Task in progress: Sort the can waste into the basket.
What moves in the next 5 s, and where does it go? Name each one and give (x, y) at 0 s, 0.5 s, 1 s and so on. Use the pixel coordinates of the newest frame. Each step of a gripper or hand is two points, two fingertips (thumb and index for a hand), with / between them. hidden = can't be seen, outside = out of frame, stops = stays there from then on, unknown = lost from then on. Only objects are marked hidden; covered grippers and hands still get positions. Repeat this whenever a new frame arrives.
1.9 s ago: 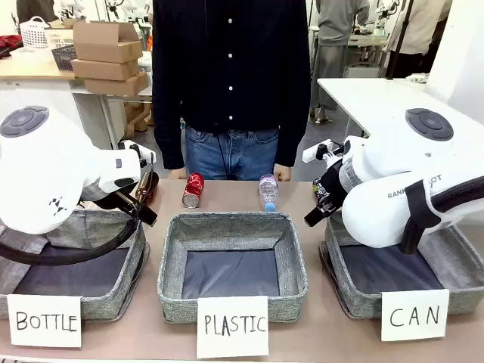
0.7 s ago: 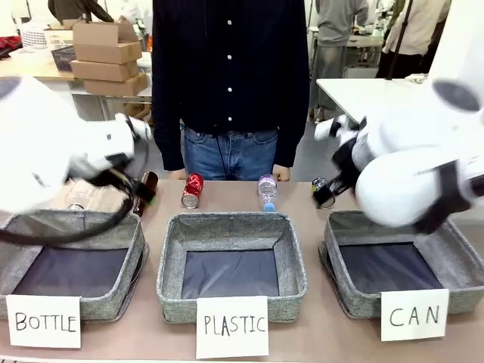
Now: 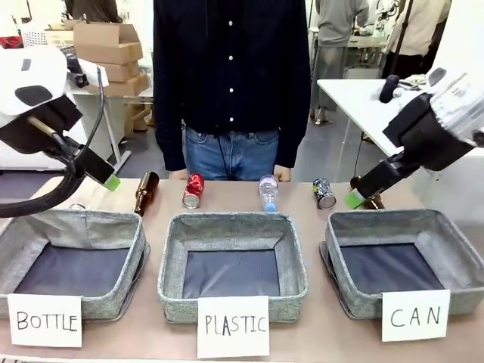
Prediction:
brown glass bottle: (146, 192) (146, 192) (146, 192) (155, 170) (200, 57) (200, 27) (178, 54) (141, 137) (104, 220) (84, 270) (88, 271)
hand on the left: (186, 183)/(181, 189) (188, 177)/(183, 182) (172, 154)/(164, 167) (166, 173)/(150, 172) (210, 72)/(194, 53) (212, 32)/(192, 14) (203, 32)/(183, 20) (194, 68)/(180, 63) (185, 104)/(176, 106) (182, 148)/(176, 154) (186, 181)/(180, 187)
hand on the right: (275, 181)/(281, 185) (275, 180)/(281, 184) (274, 180)/(279, 184) (275, 180)/(280, 184) (274, 181)/(279, 184) (274, 181)/(279, 185) (274, 181)/(279, 185) (274, 180)/(280, 184) (275, 179)/(280, 182) (273, 177)/(279, 181) (269, 173)/(275, 177)
robot's left gripper: (112, 185)/(81, 166) (117, 155)/(106, 166) (62, 100)/(74, 141) (82, 115)/(88, 150) (77, 113)/(84, 148) stops
robot's right gripper: (377, 187)/(351, 199) (403, 188)/(385, 162) (429, 156)/(428, 111) (415, 169)/(409, 124) (420, 169)/(415, 124) (418, 171)/(411, 128) (362, 173)/(335, 157) (340, 185)/(313, 178) (338, 181)/(312, 175) (338, 189)/(312, 185) (330, 196)/(311, 193)

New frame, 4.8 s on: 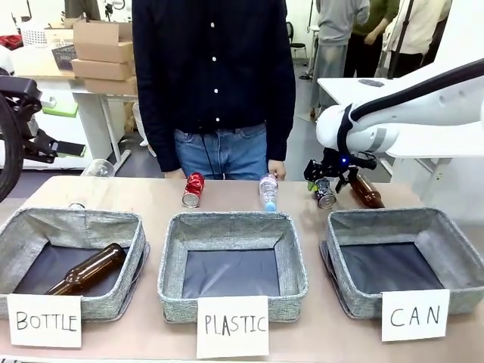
black Pepsi can: (324, 193) (325, 193) (326, 192) (327, 192) (321, 156) (339, 161) (357, 167) (375, 172) (393, 182) (412, 209) (413, 210)
small plastic bottle with blue cap: (268, 192) (268, 192) (268, 192) (268, 192) (262, 191) (254, 213) (245, 235) (237, 256) (232, 274) (245, 276) (242, 275)
hand on the left: (185, 181)/(179, 187) (187, 181)/(182, 187) (190, 181)/(184, 187) (192, 181)/(187, 188) (188, 181)/(183, 188) (186, 180)/(180, 186) (183, 179)/(177, 185) (180, 178)/(175, 184) (177, 178)/(172, 184) (176, 181)/(171, 188) (171, 181)/(166, 188)
hand on the right: (271, 175)/(276, 180) (267, 168)/(274, 174) (263, 161)/(271, 167) (259, 154)/(268, 161) (252, 190)/(266, 194) (244, 207)/(253, 216) (235, 224)/(241, 239) (227, 242)/(228, 262) (226, 239)/(224, 260) (254, 155)/(253, 163) (266, 179)/(271, 181)
robot's right gripper: (334, 193)/(308, 190) (325, 196)/(316, 195) (322, 196)/(318, 196) (325, 196)/(316, 195) (318, 161)/(310, 158) (316, 150)/(310, 145) (316, 150)/(310, 145) (323, 154)/(318, 149) (394, 191)/(388, 188) (402, 213)/(396, 210) (412, 214)/(395, 207)

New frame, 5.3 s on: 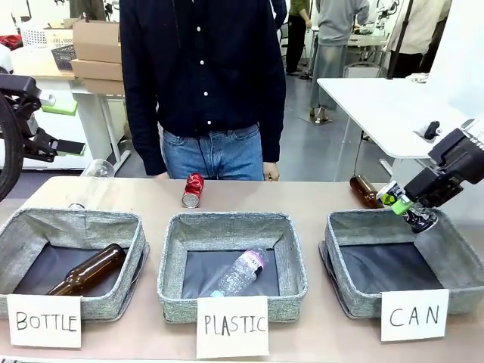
black Pepsi can: (407, 207) (408, 209) (389, 254) (385, 262) stops
small plastic bottle with blue cap: (240, 274) (240, 274) (240, 274) (240, 274) (240, 274) (240, 274) (240, 274) (243, 275) (247, 276) (249, 277) (250, 278)
large clear plastic bottle: (89, 185) (89, 185) (89, 185) (123, 135) (166, 72) (208, 9) (203, 84) (204, 160) (209, 236) (213, 267) (216, 268)
hand on the left: (168, 183)/(163, 189) (175, 181)/(169, 188) (124, 165)/(102, 164) (144, 119)/(122, 119) (181, 65)/(163, 69) (219, 11)/(204, 20) (218, 86)/(194, 106) (218, 145)/(192, 167) (220, 193)/(195, 211) (213, 205)/(193, 220) (201, 194)/(187, 205)
hand on the right: (265, 180)/(271, 183) (266, 179)/(271, 181) (269, 179)/(274, 182) (269, 179)/(275, 182) (270, 180)/(275, 183) (270, 180)/(275, 183) (273, 179)/(277, 182) (274, 179)/(279, 182) (275, 180)/(281, 182) (273, 180)/(278, 182) (268, 180)/(274, 183)
robot's left gripper: (78, 111)/(85, 147) (78, 111)/(85, 147) (78, 112)/(85, 147) (78, 112)/(85, 147) (78, 112)/(85, 147) (78, 112)/(85, 147) (78, 112)/(85, 147) (78, 112)/(85, 147) (78, 112)/(85, 147) (78, 112)/(85, 147) (148, 143)/(126, 162)
robot's right gripper: (409, 216)/(396, 211) (418, 218)/(398, 212) (431, 232)/(398, 230) (421, 231)/(390, 224) (400, 167)/(396, 131) (397, 146)/(403, 100) (399, 149)/(403, 105) stops

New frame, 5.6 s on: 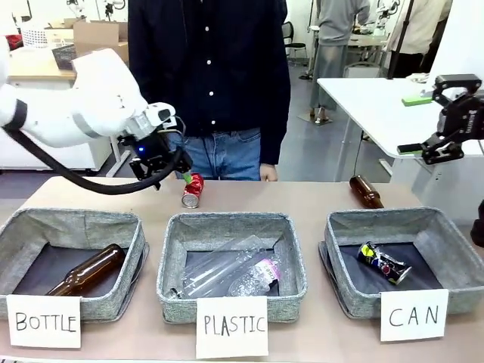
brown glass bottle: (368, 194) (368, 194) (368, 194) (368, 194) (351, 175) (276, 85) (241, 19) (242, 17) (240, 16) stops
crushed red can: (193, 190) (193, 190) (193, 190) (193, 190) (195, 190) (195, 185) (187, 170) (111, 161) (96, 171) (213, 165) (283, 182)
hand on the right: (262, 180)/(268, 184) (264, 179)/(268, 182) (272, 179)/(278, 182) (340, 168)/(353, 172) (336, 174)/(356, 177) (265, 79)/(282, 87) (247, 8)/(237, 32) (248, 6)/(238, 30) (246, 4)/(236, 28) stops
robot's left gripper: (190, 183)/(161, 188) (195, 183)/(167, 187) (205, 190)/(178, 192) (208, 196)/(189, 197) (202, 195)/(195, 196) (205, 194)/(193, 195) (198, 175)/(184, 176) (128, 166)/(114, 170) (115, 175)/(103, 177) (224, 172)/(220, 173) (369, 190)/(362, 186)
robot's right gripper: (399, 150)/(403, 105) (399, 150)/(404, 105) (399, 150)/(404, 105) (399, 150)/(404, 105) (399, 150)/(404, 105) (399, 150)/(404, 105) (399, 150)/(404, 105) (399, 149)/(404, 105) (399, 150)/(404, 105) outside outside

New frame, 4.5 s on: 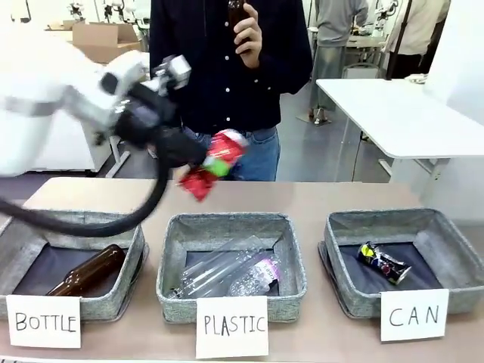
brown glass bottle: (238, 16) (238, 15) (238, 15) (237, 14) (238, 14) (239, 13) (238, 13) (235, 12) (228, 20) (198, 27) (75, 218)
crushed red can: (213, 165) (283, 182) (352, 199) (391, 211) (401, 246) (410, 269) stops
black Pepsi can: (385, 262) (385, 262) (385, 262) (385, 262) (385, 252) (386, 247) stops
hand on the left: (191, 179)/(185, 186) (190, 180)/(185, 186) (189, 180)/(184, 186) (189, 180)/(184, 186) (189, 180)/(184, 186) (190, 179)/(185, 186) (201, 158)/(196, 166) (218, 123)/(213, 135) (231, 13)/(240, 23) (211, 18)/(199, 17) (79, 225)/(52, 217)
hand on the right: (244, 5)/(234, 29) (244, 4)/(234, 28) (244, 3)/(234, 27) (243, 2)/(233, 26) (244, 2)/(234, 26) (245, 2)/(235, 26) (244, 1)/(233, 25) (242, 0)/(231, 23) (237, 4)/(231, 25) (261, 178)/(266, 182) (266, 178)/(271, 180)
robot's left gripper: (224, 172)/(220, 173) (369, 190)/(362, 186) (417, 219)/(406, 210) (412, 222)/(394, 206) (407, 219)/(387, 200) (395, 225)/(373, 209) (288, 152)/(272, 161) (154, 148)/(147, 170) (146, 149)/(141, 172) stops
robot's right gripper: outside outside outside outside outside outside outside (374, 144)/(371, 101) (369, 140)/(368, 96) stops

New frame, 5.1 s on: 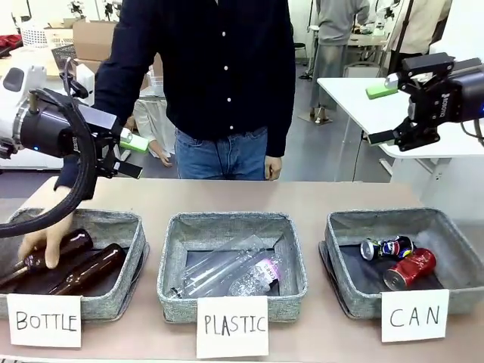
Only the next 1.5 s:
brown glass bottle: (50, 256) (54, 267) (57, 269) (57, 269)
hand on the left: (52, 266)/(23, 257) (107, 227)/(88, 226) (183, 164)/(178, 170) (178, 180)/(173, 187)
hand on the right: (267, 178)/(271, 179) (265, 178)/(269, 180) (260, 180)/(265, 183) (256, 179)/(262, 182)

